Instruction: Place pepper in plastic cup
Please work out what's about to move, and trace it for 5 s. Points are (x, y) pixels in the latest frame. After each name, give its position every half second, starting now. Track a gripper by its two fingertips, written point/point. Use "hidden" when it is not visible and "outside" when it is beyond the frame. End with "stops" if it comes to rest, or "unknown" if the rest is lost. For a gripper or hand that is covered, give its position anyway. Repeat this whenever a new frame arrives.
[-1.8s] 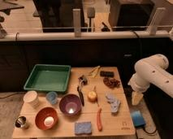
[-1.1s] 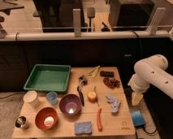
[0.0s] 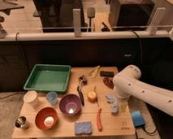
robot's right gripper: (121, 110)/(113, 91) (118, 113)/(108, 95) (116, 116)/(105, 99) (115, 117)/(103, 101) (114, 119)/(100, 104) (113, 120)/(98, 106) (112, 122)/(96, 109) (112, 123)/(96, 111) (112, 124)/(95, 113) (112, 125)/(95, 115) (112, 126)/(95, 116)

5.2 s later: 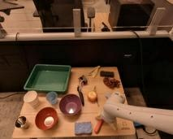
red chili pepper: (100, 123) (100, 123) (101, 124) (101, 124) (101, 124) (101, 124) (101, 124) (103, 126) (105, 126) (107, 126) (108, 124)
robot's right gripper: (112, 127)/(95, 116) (112, 127)/(95, 117) (112, 127)/(95, 117) (112, 128)/(95, 117) (111, 128)/(96, 118) (111, 128)/(96, 118) (109, 127)/(97, 119) (106, 125)/(101, 121) (105, 124)/(103, 122) (107, 123)/(106, 122) (110, 123)/(105, 119)

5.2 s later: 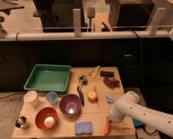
red chili pepper: (109, 124) (109, 123) (109, 122) (109, 121) (109, 120) (108, 119) (107, 117) (106, 116) (105, 115) (103, 114) (102, 113)
robot's right gripper: (111, 123)/(105, 119) (112, 123)/(105, 117) (111, 121)/(106, 117) (111, 120)/(106, 116) (110, 119)/(106, 115) (109, 117)/(106, 115) (107, 115)/(105, 114) (106, 114)/(104, 112) (109, 115)/(100, 109) (105, 113)/(101, 110) (101, 111)/(100, 110)

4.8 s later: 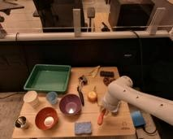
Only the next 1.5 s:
red chili pepper: (102, 114) (100, 113) (98, 112) (94, 111)
robot's right gripper: (102, 111)/(101, 110) (100, 110)/(99, 110) (98, 110)/(97, 109) (95, 109)/(93, 108)

